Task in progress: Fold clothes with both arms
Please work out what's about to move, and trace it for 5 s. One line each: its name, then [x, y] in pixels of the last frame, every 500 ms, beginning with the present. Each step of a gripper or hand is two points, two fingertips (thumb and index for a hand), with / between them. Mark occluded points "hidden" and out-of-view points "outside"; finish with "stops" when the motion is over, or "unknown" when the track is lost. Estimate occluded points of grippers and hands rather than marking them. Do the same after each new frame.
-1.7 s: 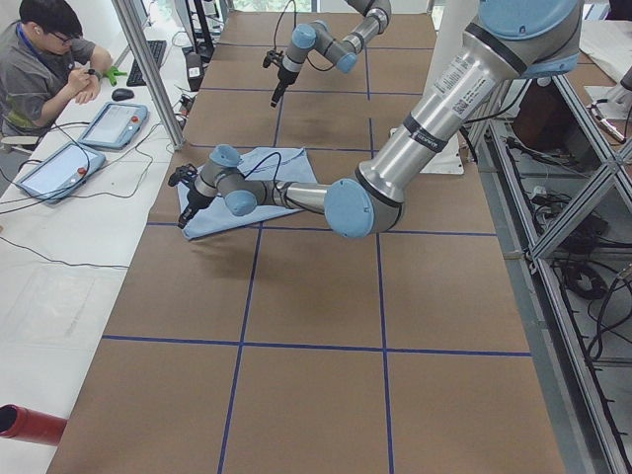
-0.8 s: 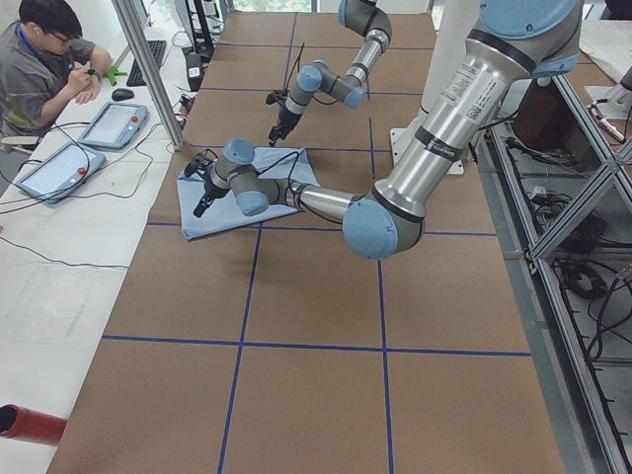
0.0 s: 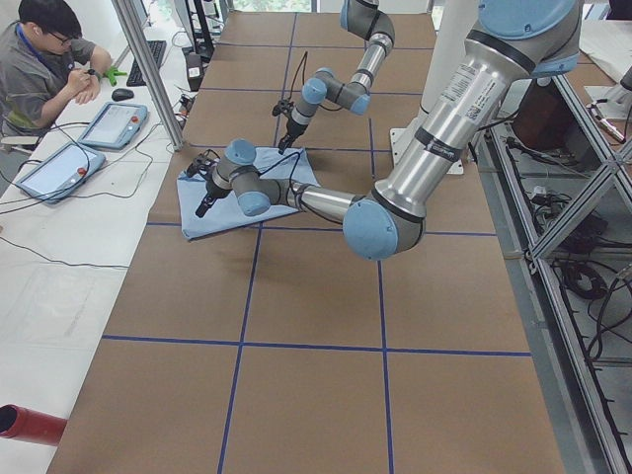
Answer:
light blue shirt: [247, 192] [247, 192] [255, 186] [280, 169] [304, 153] [310, 150] stops
robot's right gripper: [281, 154]/[288, 147] [282, 154]/[288, 148] [284, 151]/[284, 151] [296, 137]/[296, 137] [340, 119]/[341, 119] [352, 117]/[352, 116] [358, 123]/[357, 112] [374, 129]/[369, 117] [368, 128]/[363, 119] [366, 133]/[361, 124] [365, 132]/[362, 126]

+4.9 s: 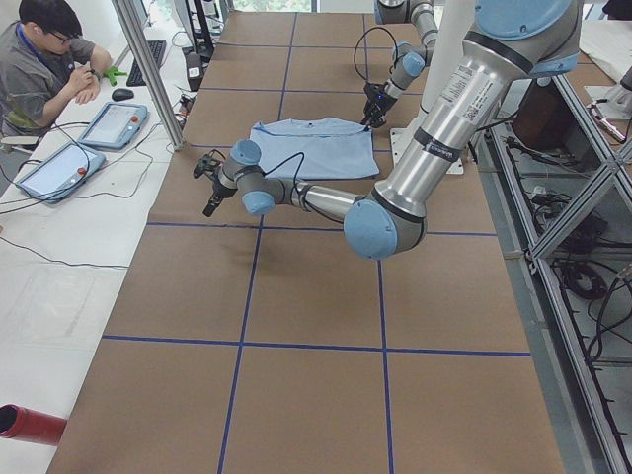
robot's left gripper: [207, 214]/[219, 197] [207, 215]/[219, 197] [207, 215]/[219, 197] [207, 214]/[219, 197] [207, 214]/[220, 196] [207, 214]/[220, 196] [208, 210]/[220, 192] [245, 191]/[253, 170] [325, 165]/[325, 143] [364, 163]/[359, 146] [372, 172]/[367, 157]
robot's right gripper: [365, 132]/[361, 125] [366, 132]/[363, 126] [367, 132]/[364, 127] [365, 129]/[365, 129] [363, 124]/[363, 124] [365, 119]/[365, 119] [365, 120]/[366, 118] [358, 115]/[363, 111] [346, 109]/[354, 107] stops

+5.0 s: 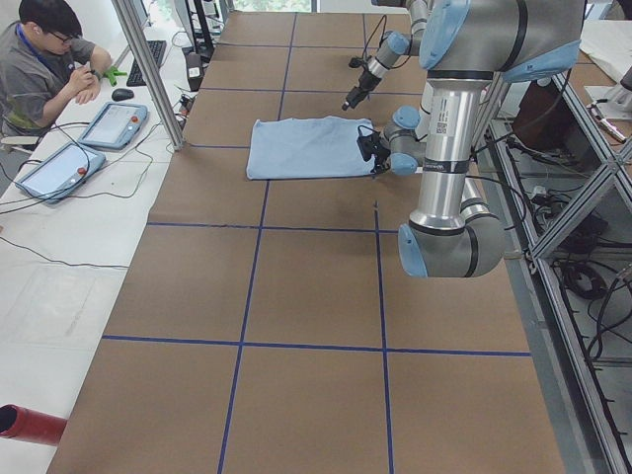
robot's left gripper: [372, 172]/[367, 157] [375, 173]/[370, 159] [378, 175]/[373, 161] [377, 174]/[373, 165] [375, 169]/[375, 169] [374, 167]/[374, 167] stops
robot's right gripper: [343, 111]/[351, 109] [343, 112]/[351, 110] [343, 112]/[351, 110] [343, 113]/[352, 111] [344, 114]/[352, 112] [352, 120]/[361, 118] [361, 128]/[370, 124] [361, 130]/[370, 126] [360, 131]/[369, 128] [359, 130]/[364, 129] [360, 127]/[361, 127]

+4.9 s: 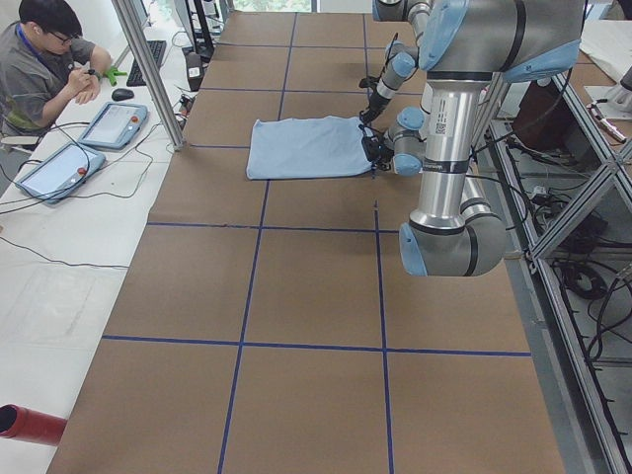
hand on the left: [85, 67]/[90, 71] [85, 66]/[90, 70] [86, 66]/[91, 69] [86, 65]/[91, 69] [87, 66]/[93, 69] [88, 66]/[94, 70] [95, 67]/[102, 71] [100, 68]/[108, 71] stops
hand on the right: [78, 95]/[78, 103] [78, 95]/[78, 103] [78, 95]/[78, 103] [78, 95]/[78, 103] [77, 95]/[77, 103] [76, 95]/[76, 103] [83, 84]/[83, 91] [87, 76]/[87, 83] [87, 74]/[89, 81] stops
robot's left gripper: [373, 166]/[373, 165] [377, 140]/[376, 140] [383, 113]/[383, 113] [349, 119]/[349, 118] [310, 147]/[310, 147] [291, 162]/[291, 162] [290, 163]/[290, 163] [288, 168]/[290, 151] stops
robot's right gripper: [360, 129]/[361, 129] [363, 110]/[364, 110] [366, 92]/[367, 92] [344, 97]/[345, 96] [318, 115]/[319, 115] [301, 122]/[302, 122] [297, 125]/[298, 125] [295, 131]/[304, 123] [310, 141]/[313, 129] [301, 139]/[304, 125] [281, 126]/[286, 112]

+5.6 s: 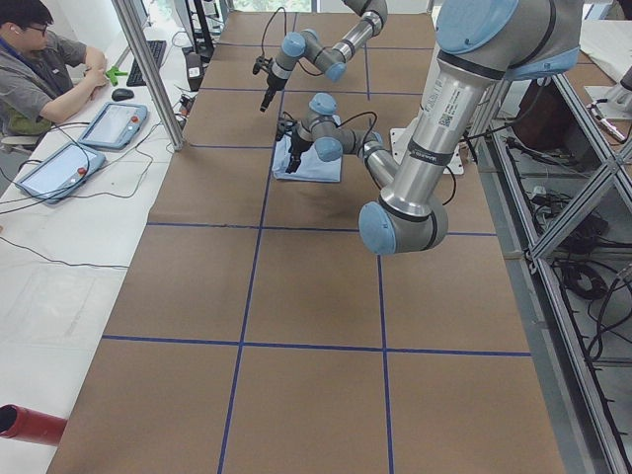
black computer mouse: [122, 95] [122, 95] [122, 95] [124, 95] [133, 93] [141, 92] [148, 91] hidden hidden hidden hidden
hand on the left: [99, 70]/[106, 73] [99, 70]/[106, 73] [99, 71]/[107, 74] [102, 73]/[110, 75] [112, 81]/[121, 81] [122, 90]/[131, 87] [130, 95]/[139, 91] [125, 87]/[134, 89] [128, 85]/[137, 86] [123, 82]/[132, 83] [118, 79]/[126, 81]
hand on the right: [86, 71]/[89, 77] [86, 72]/[89, 78] [87, 73]/[90, 78] [86, 75]/[89, 81] [84, 81]/[84, 87] [81, 87]/[79, 94] [79, 93]/[75, 100] stops
robot's left gripper: [288, 172]/[291, 154] [293, 180]/[296, 163] [286, 182]/[289, 165] [257, 187]/[260, 172] [242, 182]/[248, 165] [241, 182]/[247, 165] [243, 186]/[248, 169] [243, 186]/[249, 169] [245, 185]/[251, 167] [246, 178]/[252, 160] [257, 165]/[265, 147]
robot's right gripper: [262, 112]/[268, 100] [262, 109]/[267, 98] [262, 109]/[268, 98] [264, 111]/[269, 100] [284, 124]/[290, 113] [296, 132]/[301, 123] [294, 129]/[296, 123] [292, 125]/[292, 125] [279, 119]/[279, 119] [261, 107]/[263, 104] [260, 83]/[265, 72]

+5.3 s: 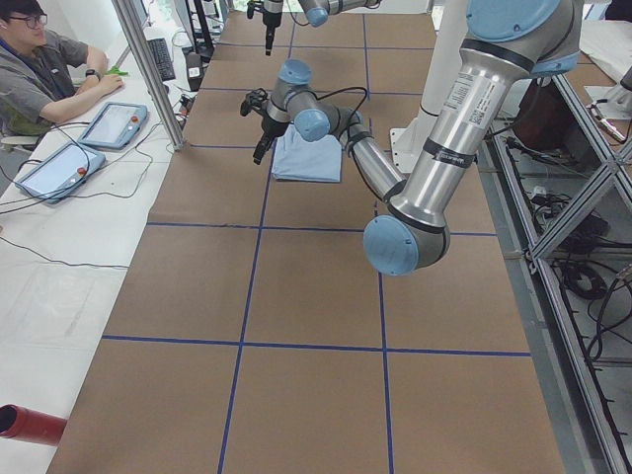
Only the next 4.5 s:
green-handled reacher tool: [117, 67] [115, 64] [110, 57] [104, 50] [96, 40] [81, 28] [62, 23] [55, 24] [57, 30] [58, 36]
hand on the left: [115, 77]/[122, 79] [110, 73]/[118, 76] [105, 70]/[112, 71] [99, 67]/[106, 66] [94, 57]/[102, 56] [86, 39]/[94, 41] [66, 29]/[75, 31] [61, 28]/[70, 29] [65, 33]/[74, 33] [69, 38]/[77, 37]
hand on the right: [79, 93]/[75, 100] [79, 93]/[75, 100] [81, 82]/[81, 88] [84, 70]/[88, 75] [86, 74]/[90, 80] [79, 82]/[78, 88] [60, 37]/[55, 35] [54, 24]/[47, 17] [56, 31]/[48, 22] [58, 38]/[49, 27]
robot's left gripper: [256, 164]/[268, 147] [237, 214]/[258, 196] [263, 310]/[277, 279] [301, 353]/[308, 318] [305, 349]/[314, 314] [297, 342]/[307, 307] [293, 339]/[304, 305] stops
robot's right gripper: [268, 57]/[270, 45] [289, 14]/[286, 4] [320, 11]/[319, 3] [330, 12]/[328, 4] stops

